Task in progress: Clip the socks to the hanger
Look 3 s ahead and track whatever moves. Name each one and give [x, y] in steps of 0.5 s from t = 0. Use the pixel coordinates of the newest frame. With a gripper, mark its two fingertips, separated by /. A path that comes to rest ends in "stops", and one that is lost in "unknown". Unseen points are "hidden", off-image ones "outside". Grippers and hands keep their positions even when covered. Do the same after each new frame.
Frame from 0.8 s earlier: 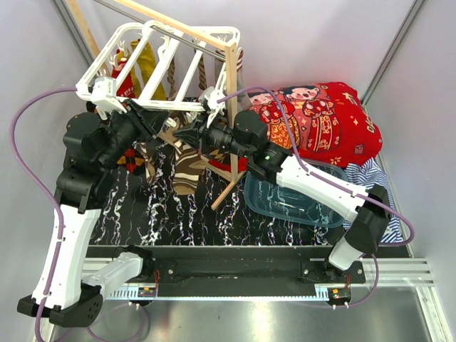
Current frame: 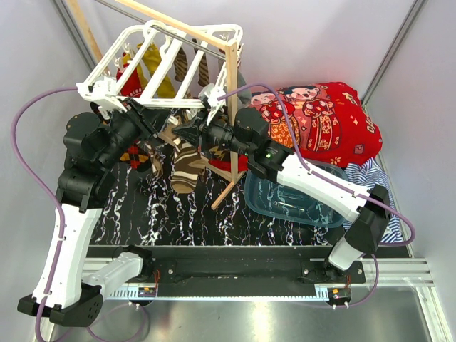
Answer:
brown striped sock: [185, 160] [185, 155] [182, 145] [183, 147] [186, 144] stops
robot's left gripper: [164, 111]/[169, 110] [161, 117]/[175, 116] [146, 123]/[169, 122] [102, 150]/[130, 148] [65, 192]/[93, 185] [70, 199]/[99, 190] unknown
robot's right gripper: [174, 129]/[174, 129] [173, 127]/[174, 126] [173, 136]/[186, 118] [228, 146]/[250, 124] [303, 144]/[331, 144] [340, 160]/[370, 168] unknown

